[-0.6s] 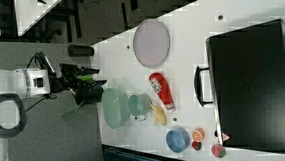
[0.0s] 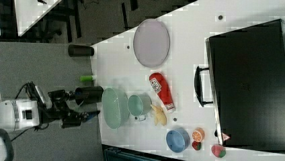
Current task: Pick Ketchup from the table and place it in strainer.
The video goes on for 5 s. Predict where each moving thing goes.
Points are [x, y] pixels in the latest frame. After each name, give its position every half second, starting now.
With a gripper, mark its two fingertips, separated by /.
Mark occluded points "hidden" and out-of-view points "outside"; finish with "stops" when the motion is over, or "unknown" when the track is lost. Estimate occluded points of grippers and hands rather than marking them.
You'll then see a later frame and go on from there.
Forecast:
red ketchup bottle: [162, 91] [162, 91] [162, 91] [162, 91] [162, 91] [145, 90] [125, 89] [105, 87] [100, 98] [99, 111] [106, 109]
black robot gripper: [83, 94]/[100, 112] [110, 90]/[122, 101] [137, 86]/[144, 91] [152, 84]/[156, 86] [159, 84]/[162, 87] [143, 84]/[146, 86] [123, 84]/[127, 85] [103, 83]/[108, 83] [99, 95]/[104, 95] [99, 108]/[103, 110] [102, 105]/[106, 105]

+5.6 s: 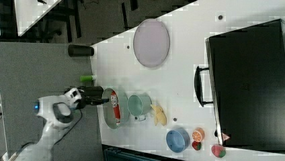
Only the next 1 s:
black robot gripper: [105, 102]/[109, 100] [99, 91]/[102, 100] [93, 80]/[96, 100]

